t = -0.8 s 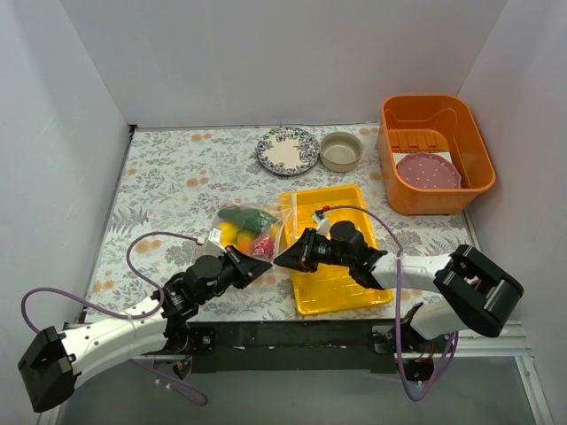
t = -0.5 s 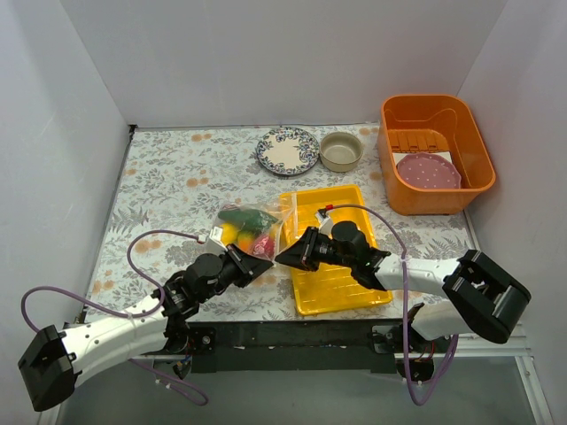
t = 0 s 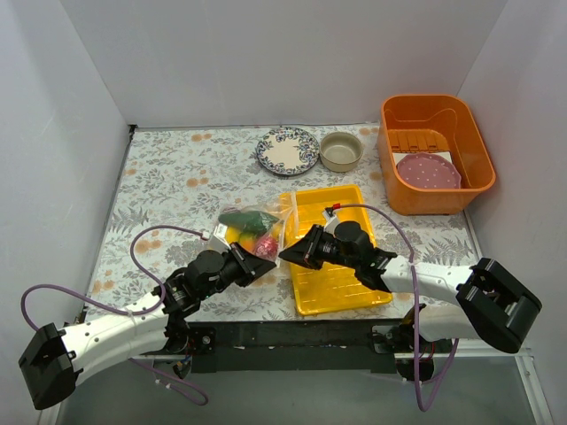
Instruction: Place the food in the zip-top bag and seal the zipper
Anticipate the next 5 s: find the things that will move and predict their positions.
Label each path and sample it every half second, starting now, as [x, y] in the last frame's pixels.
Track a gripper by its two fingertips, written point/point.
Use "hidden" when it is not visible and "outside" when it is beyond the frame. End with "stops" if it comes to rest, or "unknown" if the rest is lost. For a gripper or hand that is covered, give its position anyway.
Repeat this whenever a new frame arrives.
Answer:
robot's left gripper: [275, 264]/[275, 264] [274, 270]/[274, 269] [274, 271]/[275, 271] [274, 272]/[275, 272] [275, 270]/[276, 269] [273, 271]/[274, 271] [269, 273]/[270, 272] [265, 272]/[265, 272] [261, 270]/[262, 270] [259, 270]/[260, 269] [255, 270]/[256, 270]
robot's right gripper: [281, 253]/[281, 254] [282, 252]/[282, 253] [288, 245]/[289, 246] [289, 243]/[289, 243] [291, 237]/[292, 238] [294, 234]/[295, 235] [294, 232]/[295, 233] [292, 228]/[293, 229] [291, 223]/[291, 224] [291, 212]/[291, 213] [294, 205]/[295, 205]

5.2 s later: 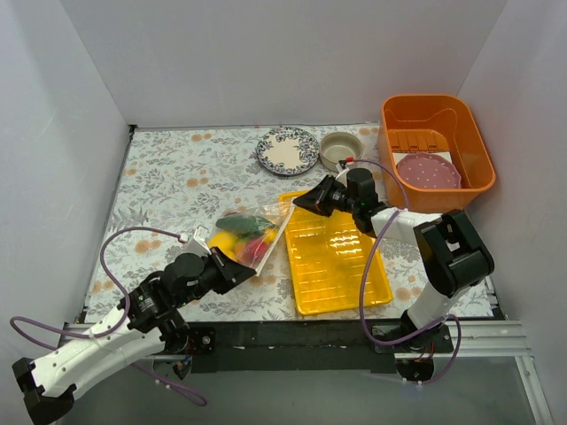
clear zip-top bag with toy food: [247, 236] [248, 234] [257, 235] [261, 239] stops
robot's left gripper: [255, 271]/[255, 271] [257, 271]/[257, 271] [272, 271]/[273, 270] [275, 273]/[275, 273] [277, 275]/[277, 274] [276, 274]/[277, 273] [275, 272]/[275, 272] [274, 274]/[274, 274] [274, 274]/[274, 274] [279, 274]/[280, 274] [283, 272]/[285, 271]
robot's right gripper: [295, 200]/[296, 201] [296, 192]/[297, 192] [297, 186]/[299, 187] [309, 187]/[318, 191] [300, 201]/[307, 206] [298, 200]/[303, 204] [298, 198]/[302, 201] [298, 200]/[299, 201] [296, 195]/[297, 196] [296, 187]/[299, 189] [329, 187]/[354, 191]

